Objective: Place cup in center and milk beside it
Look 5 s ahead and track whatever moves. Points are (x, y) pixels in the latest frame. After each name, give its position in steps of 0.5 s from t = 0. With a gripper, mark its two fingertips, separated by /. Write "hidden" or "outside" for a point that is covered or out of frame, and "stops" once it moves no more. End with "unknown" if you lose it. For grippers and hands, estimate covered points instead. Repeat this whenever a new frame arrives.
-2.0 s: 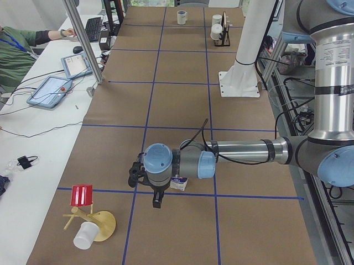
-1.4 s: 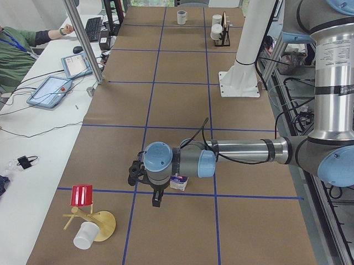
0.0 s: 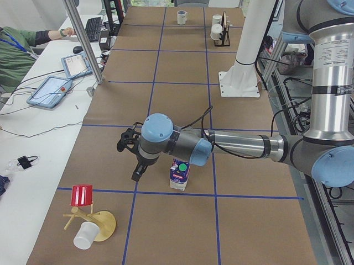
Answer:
white mug: (182, 18) (182, 18) (182, 18) (178, 18) (169, 19) (160, 20) (158, 39) (165, 54) (174, 67) (182, 78) (182, 78)
robot's right gripper: (173, 4)/outside (180, 12)/(179, 7) (183, 18)/(182, 13) (183, 19)/(182, 18) (176, 17)/(176, 17) (161, 18)/(161, 18) (155, 38)/(155, 38) (166, 59)/(166, 59) (176, 76)/(176, 75) (180, 80)/(180, 79) (179, 80)/(179, 78)

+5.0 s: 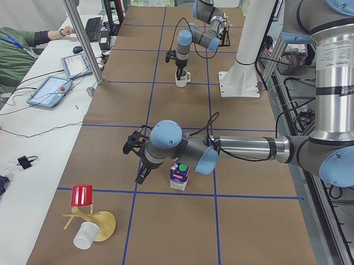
robot's left gripper: (140, 179)/(151, 161) (140, 179)/(151, 161) (140, 178)/(151, 161) (140, 178)/(151, 160) (141, 179)/(152, 161) (146, 178)/(156, 160) (162, 170)/(170, 153) (174, 173)/(181, 156) (177, 174)/(183, 159) (176, 175)/(182, 163) (177, 173)/(180, 165)
robot's right gripper: (179, 80)/(179, 78) (171, 73)/(173, 66) (155, 46)/(155, 39) (160, 17)/(158, 12) (177, 7)/(175, 1) (181, 6)/(180, 0) stops

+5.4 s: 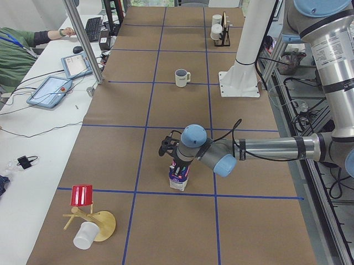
blue and white milk carton: (179, 175) (171, 160) (163, 145) (159, 107) (167, 93) (177, 82) (180, 81) (182, 82) stops
robot's left gripper: (176, 173)/(180, 165) (173, 165)/(177, 158) (160, 143)/(163, 135) (156, 104)/(157, 97) (169, 78)/(169, 73) (177, 75)/(177, 71) (180, 75)/(180, 71) (181, 75)/(181, 71) (176, 76)/(177, 67) (159, 79)/(164, 70) (151, 124)/(157, 112)

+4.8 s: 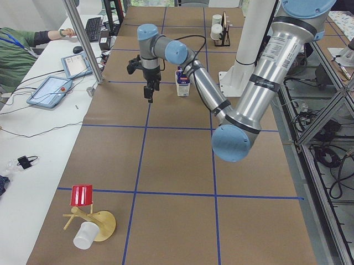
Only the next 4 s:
robot's left gripper: (151, 103)/(157, 92) (150, 159)/(156, 143) (162, 187)/(167, 168) (172, 196)/(176, 176) (169, 196)/(174, 176) (171, 197)/(175, 178) (171, 199)/(176, 179) stops

